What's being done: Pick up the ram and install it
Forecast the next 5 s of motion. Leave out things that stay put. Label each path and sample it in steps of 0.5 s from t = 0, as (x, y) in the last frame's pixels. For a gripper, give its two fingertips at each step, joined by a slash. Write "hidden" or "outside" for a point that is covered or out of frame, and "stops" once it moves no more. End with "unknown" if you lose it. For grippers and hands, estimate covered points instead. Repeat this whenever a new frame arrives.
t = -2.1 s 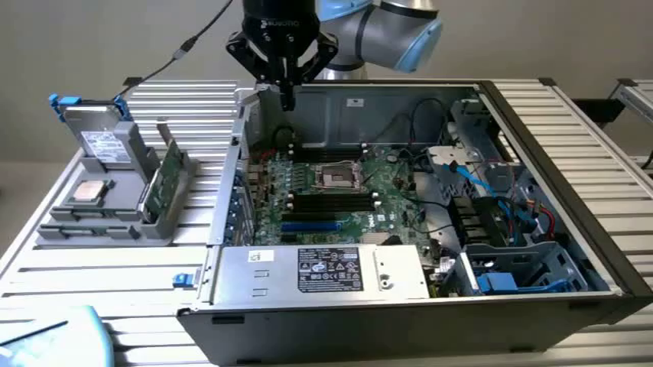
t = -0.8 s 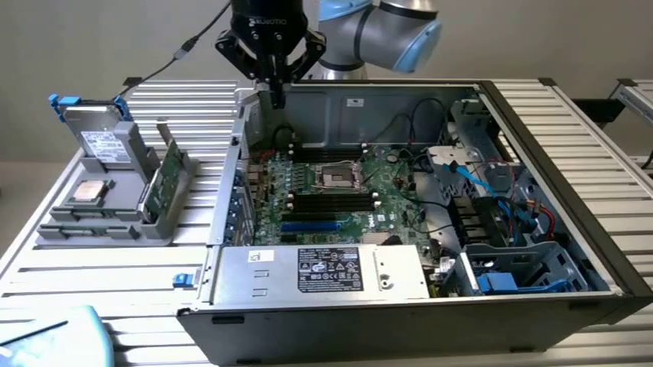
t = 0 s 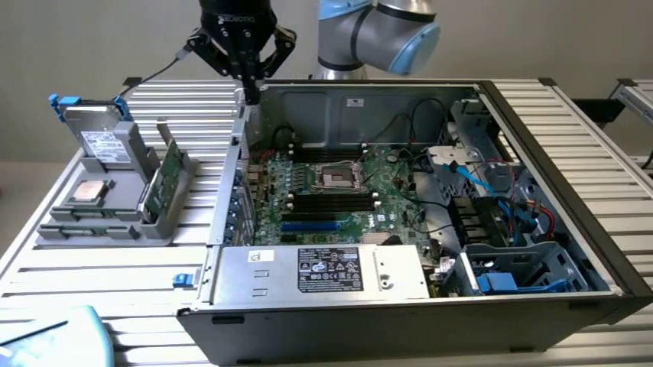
gripper: (256, 100)/(256, 100) (240, 101)/(240, 101) (224, 103)/(223, 103) (207, 104)/(206, 104) (190, 106)/(190, 106) (174, 108)/(174, 108) (157, 109)/(157, 109) (141, 111)/(141, 111) (124, 113)/(124, 112) (108, 114)/(107, 114) (92, 115)/(91, 115)

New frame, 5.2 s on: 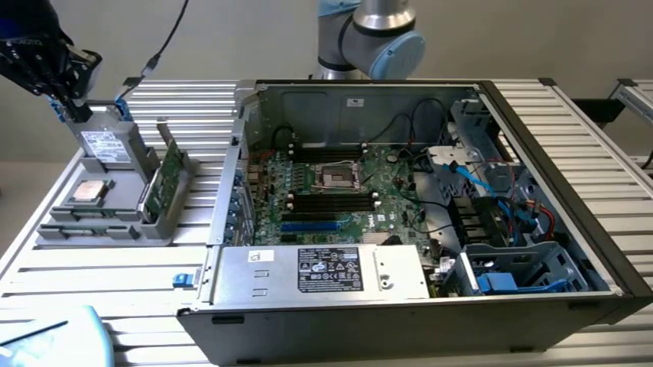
gripper: (85, 116)/(85, 116) (71, 116)/(71, 116) (71, 117)/(70, 117) (71, 117)/(70, 117) (71, 117)/(70, 117) (69, 117)/(69, 117) (68, 117)/(68, 117) stops

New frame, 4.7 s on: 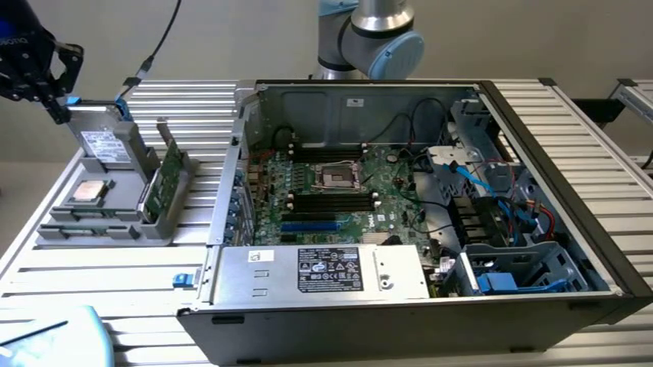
gripper: (64, 117)/(64, 117) (63, 117)/(63, 117) (62, 117)/(62, 117) (61, 117)/(60, 117) (59, 117)/(59, 118) (58, 118)/(57, 118) (56, 119)/(55, 119) (54, 120)/(54, 120) stops

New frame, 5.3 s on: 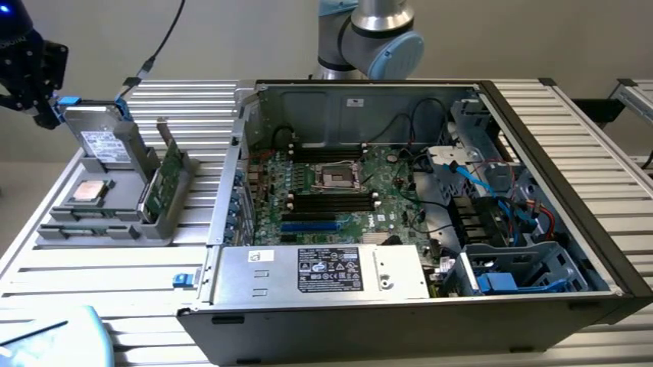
gripper: (50, 123)/(49, 123) (49, 124)/(49, 124) (49, 125)/(48, 126) (48, 127)/(48, 127) (46, 128)/(46, 129) (45, 128)/(45, 129) (47, 127)/(43, 130) (49, 125)/(39, 134) (45, 133)/(35, 143) (42, 144)/(33, 154) (43, 154)/(34, 165)

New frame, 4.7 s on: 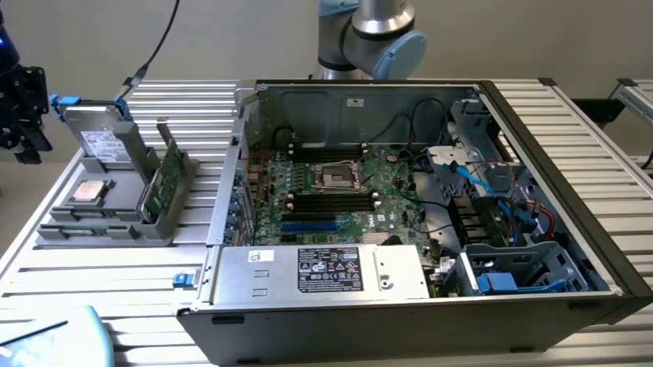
gripper: (42, 149)/(32, 159) (46, 157)/(36, 168) (52, 163)/(43, 174) (55, 170)/(47, 181) (58, 176)/(50, 187) (60, 182)/(53, 193) (63, 187)/(58, 198) (67, 192)/(62, 203) (70, 196)/(65, 207) (74, 200)/(70, 211) (80, 204)/(75, 215)

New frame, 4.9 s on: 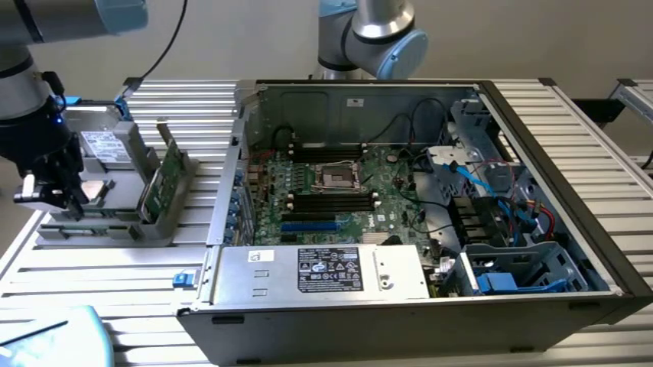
gripper: (79, 203)/(74, 214) (83, 207)/(78, 218) (86, 211)/(81, 222) (88, 214)/(84, 225) (91, 218)/(87, 229) (94, 219)/(90, 230) stops

